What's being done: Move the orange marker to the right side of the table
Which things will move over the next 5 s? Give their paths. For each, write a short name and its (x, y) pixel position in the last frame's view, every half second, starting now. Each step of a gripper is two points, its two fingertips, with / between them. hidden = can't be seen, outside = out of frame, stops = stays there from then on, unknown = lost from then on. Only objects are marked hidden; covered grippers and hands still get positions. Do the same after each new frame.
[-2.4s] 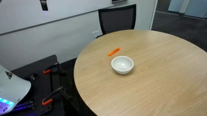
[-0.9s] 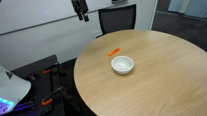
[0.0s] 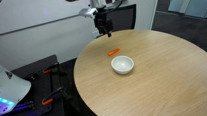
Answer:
orange marker: (114, 52) (114, 52) (114, 52) (114, 52) (114, 52) (114, 52) (114, 52) (114, 52) (113, 51) (111, 48) (108, 46)
gripper: (110, 36)/(101, 34) (112, 42)/(104, 39) (114, 46)/(106, 42) (114, 46)/(106, 43) (117, 50)/(109, 46) (119, 51)/(111, 48) (121, 51)/(114, 48) (120, 51)/(116, 49) (119, 50)/(117, 49) (118, 48)/(116, 47) (115, 46)/(115, 45)

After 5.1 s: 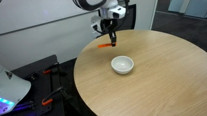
orange marker: (107, 45) (101, 52) (96, 58) (97, 61) (105, 70) (106, 74) (107, 80) (109, 85) (110, 89) stops
gripper: (114, 46)/(113, 44) (109, 51)/(109, 48) (105, 62)/(106, 59) (106, 63)/(107, 61) (113, 74)/(114, 71) (113, 78)/(114, 76) (115, 84)/(116, 81) (115, 91)/(117, 88) (114, 94)/(117, 90) (112, 97)/(120, 86) (113, 94)/(122, 79)

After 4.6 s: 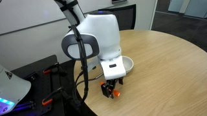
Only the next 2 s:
gripper: (112, 97)/(121, 84) (113, 92)/(121, 78) (109, 81)/(117, 67) (102, 65)/(106, 52) (96, 54)/(98, 42)

